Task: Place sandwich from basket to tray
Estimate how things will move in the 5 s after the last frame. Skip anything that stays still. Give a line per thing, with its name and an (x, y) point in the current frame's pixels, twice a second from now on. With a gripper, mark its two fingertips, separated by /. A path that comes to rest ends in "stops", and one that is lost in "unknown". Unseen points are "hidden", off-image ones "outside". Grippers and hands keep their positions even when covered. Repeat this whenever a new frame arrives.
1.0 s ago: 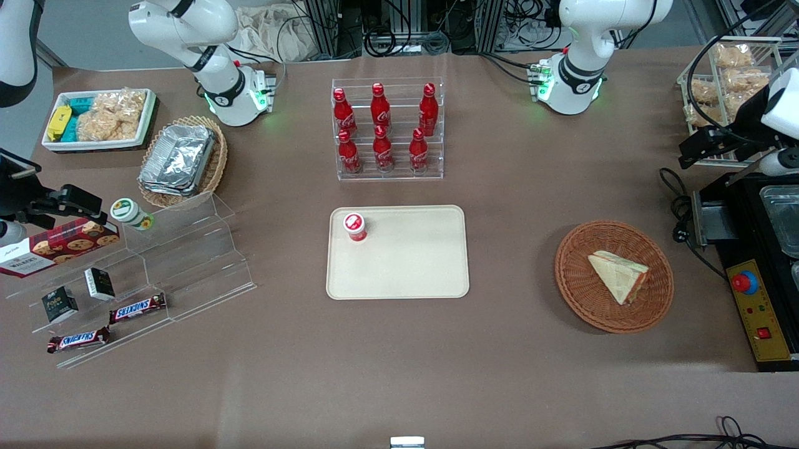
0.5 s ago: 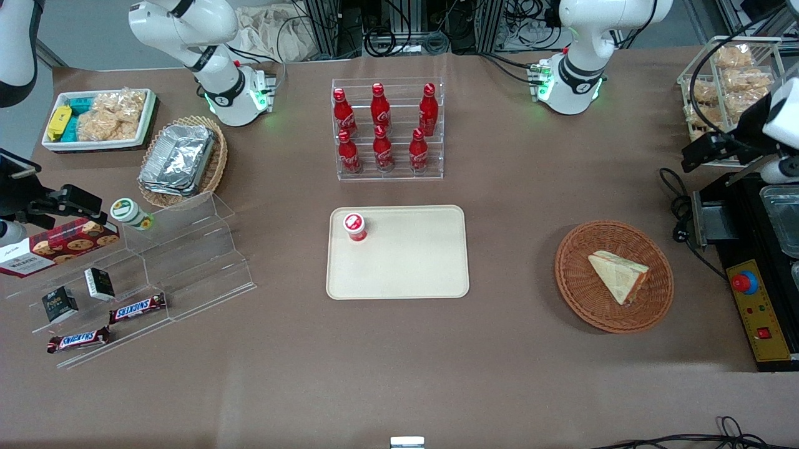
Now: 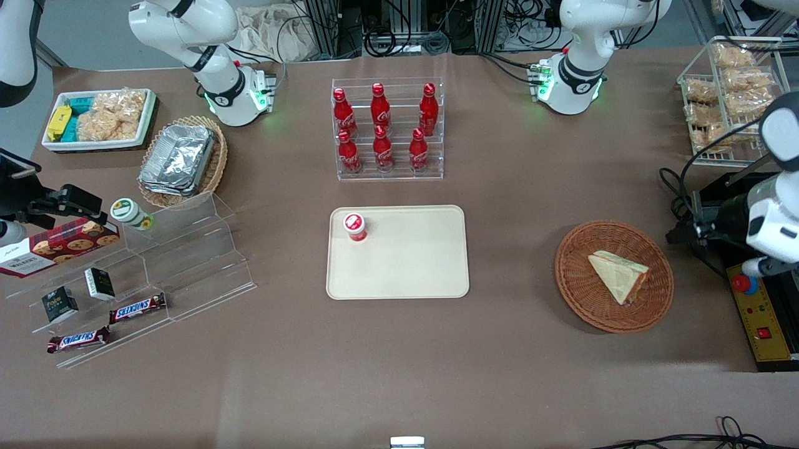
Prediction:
triangular sandwich: (619, 274) (619, 274) (619, 275) (622, 273) (662, 221) (630, 169) (538, 171) (500, 207) (462, 242) (449, 254) (449, 254)
gripper: (672, 246)/(710, 236) (642, 283)/(669, 270) (625, 290)/(647, 275) (633, 286)/(640, 281) (691, 225)/(699, 223) (645, 162)/(652, 161) (519, 181)/(525, 179) (455, 234)/(461, 232) (446, 256)/(451, 255) (440, 271)/(463, 262) (503, 260)/(537, 235)

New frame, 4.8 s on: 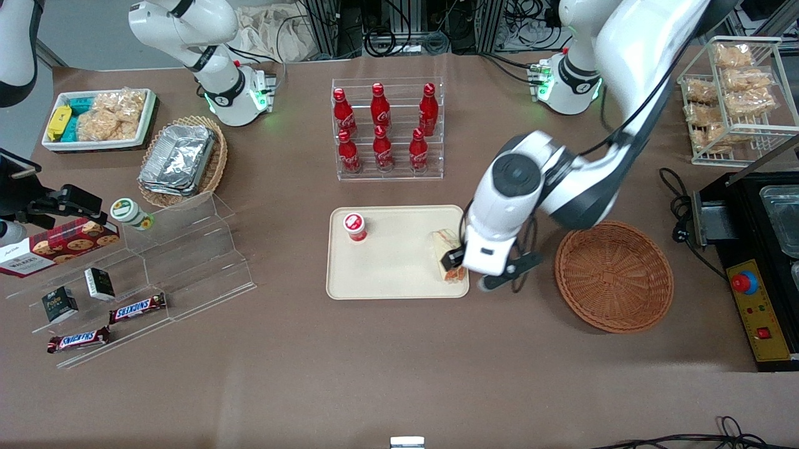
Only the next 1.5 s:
gripper: (457, 273)/(490, 255) (538, 242)/(574, 218) (619, 231)/(664, 216) (699, 212)/(749, 202)

